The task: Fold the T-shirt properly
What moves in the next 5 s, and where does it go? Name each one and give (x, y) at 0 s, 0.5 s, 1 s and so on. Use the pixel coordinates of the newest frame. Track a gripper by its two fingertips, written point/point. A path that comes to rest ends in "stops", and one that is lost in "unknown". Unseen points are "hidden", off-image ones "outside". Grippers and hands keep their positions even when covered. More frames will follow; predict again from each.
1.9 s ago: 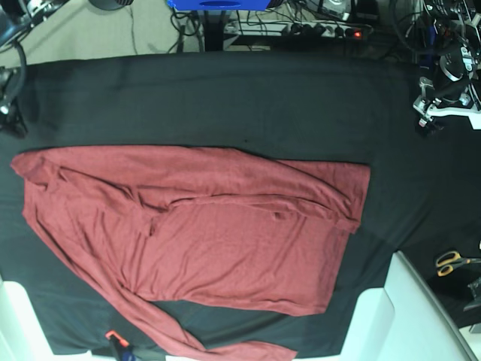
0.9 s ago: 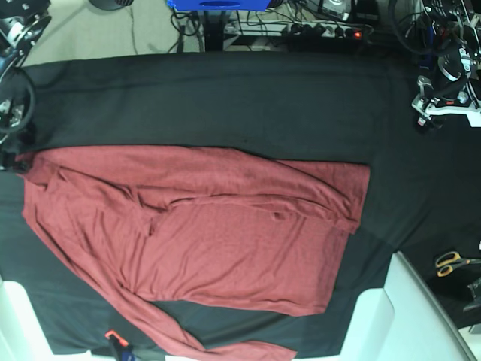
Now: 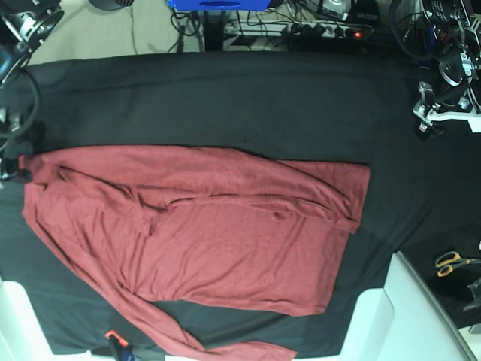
robot's left gripper: (435, 120)/(423, 138) (435, 119)/(423, 136) (435, 119)/(423, 136) (435, 119)/(422, 136) (406, 129)/(385, 153) (373, 160)/(355, 187) (364, 175)/(351, 196) (359, 180)/(349, 201) (352, 182)/(352, 183) (362, 170)/(361, 171) (365, 158)/(365, 159)
robot's right gripper: (22, 182)/(24, 157) (34, 176)/(37, 151) (26, 182)/(30, 157) (28, 163)/(28, 161) (31, 163)/(32, 161) (34, 163)/(35, 160) (35, 162)/(35, 160) (35, 162)/(35, 160) (34, 163)/(35, 161) (21, 169)/(21, 166) (20, 150)/(20, 147)

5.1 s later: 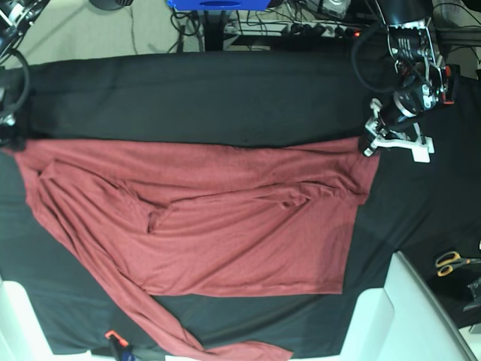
red long-sleeved T-shirt: (195, 220) (195, 217) (197, 199) (196, 185) (199, 175) (202, 167) (202, 163) (202, 159) stops
robot's left gripper: (366, 153)/(365, 154) (368, 154)/(367, 155) (385, 138)/(384, 138) (384, 113)/(383, 114) (390, 102)/(389, 103) (391, 93)/(390, 94) (391, 86)/(390, 86) (392, 81)/(391, 81) (417, 73)/(399, 88) (468, 74)/(455, 93) (454, 99)/(451, 102)
robot's right gripper: (17, 150)/(17, 148) (11, 150)/(11, 148) (6, 146)/(7, 144) (6, 130)/(6, 128) (8, 112)/(8, 110) (18, 98)/(18, 96) (14, 90)/(14, 88) (14, 89)/(15, 87) (7, 96)/(13, 73) outside (11, 205)/outside

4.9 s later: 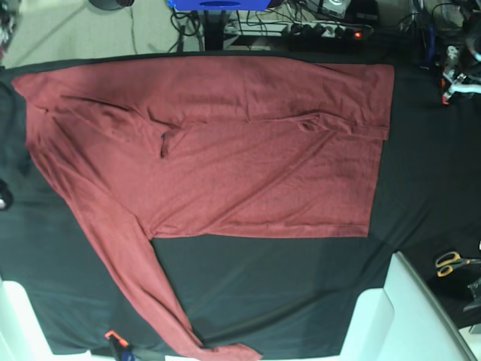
robot's left gripper: (457, 94)/(451, 101) (450, 107)/(448, 108) (449, 107)/(448, 108) (448, 106)/(447, 107) (448, 106)/(447, 107) (448, 105)/(447, 106) (447, 105)/(446, 106) (447, 105)/(446, 106) (432, 108)/(430, 109) stops
robot's right gripper: (3, 208)/outside (43, 204)/(29, 190) (67, 210)/(50, 199) (77, 219)/(59, 209) (86, 221)/(66, 214) (80, 216)/(65, 209) (74, 214)/(73, 214) (70, 227)/(69, 227) (72, 219)/(71, 218) (78, 213)/(78, 213) (63, 204)/(62, 204)

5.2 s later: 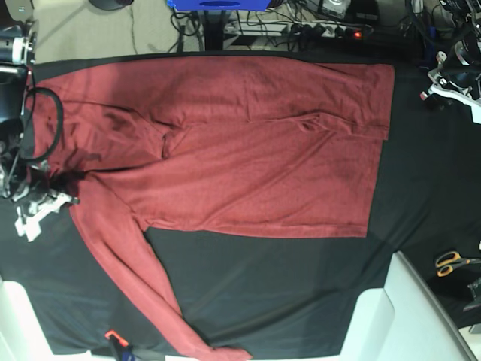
robot's left gripper: (432, 108)/(430, 109) (432, 108)/(430, 109) (432, 107)/(430, 107) (432, 107)/(430, 108) (431, 107)/(430, 108) (429, 119)/(427, 120) (408, 188)/(392, 196) (406, 209)/(387, 214) (407, 209)/(388, 214) (408, 212)/(389, 219) (382, 220)/(360, 226)
robot's right gripper: (72, 204)/(64, 201) (79, 262)/(57, 247) (97, 240)/(72, 228) (86, 245)/(85, 245) (89, 264)/(89, 264) (90, 255)/(90, 254) (91, 254)/(90, 253) (102, 250)/(74, 241) (75, 222)/(49, 205) (91, 220)/(63, 207) (84, 211)/(82, 210)

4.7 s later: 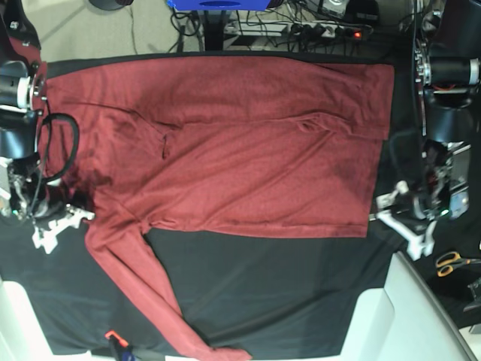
red long-sleeved T-shirt: (202, 159) (202, 159) (202, 159) (202, 159) (202, 159) (202, 159) (202, 159) (202, 161) (201, 160) (201, 154) (199, 149)
robot's left gripper: (398, 212)/(379, 218) (384, 232)/(350, 242) (404, 216)/(371, 226) (382, 217)/(349, 224) (366, 222)/(344, 226) (357, 224)/(352, 225) (359, 224)/(358, 224) (363, 239)/(362, 240) (369, 228)/(368, 228) (365, 206)/(363, 206) (381, 177)/(379, 177)
robot's right gripper: (89, 216)/(73, 209) (84, 210)/(82, 210) (83, 210)/(81, 209) (82, 210)/(80, 209) (81, 210)/(80, 209) (81, 210)/(80, 209) (79, 219)/(77, 218) (77, 228)/(75, 228) (74, 229)/(73, 229) (75, 221)/(73, 220) (69, 207)/(67, 207)

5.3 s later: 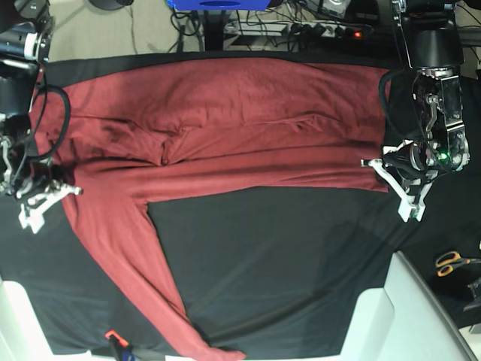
red long-sleeved T-shirt: (196, 146) (197, 145) (196, 144) (196, 144) (199, 150) (200, 155) (200, 157) (200, 154) (200, 156) (201, 160) (201, 161)
robot's left gripper: (380, 178)/(379, 178) (380, 178)/(378, 178) (379, 168)/(378, 168) (379, 170)/(378, 170) (383, 192)/(382, 192) (384, 202)/(383, 203) (385, 209)/(384, 209) (384, 196)/(382, 196) (386, 211)/(385, 211) (388, 221)/(387, 221) (388, 220)/(387, 220)
robot's right gripper: (69, 192)/(68, 191) (70, 219)/(45, 209) (81, 223)/(57, 213) (78, 217)/(74, 216) (73, 246)/(72, 246) (64, 252)/(64, 252) (65, 258)/(64, 258) (66, 245)/(65, 245) (66, 261)/(65, 261) (65, 271)/(64, 271) (65, 271)/(64, 271)

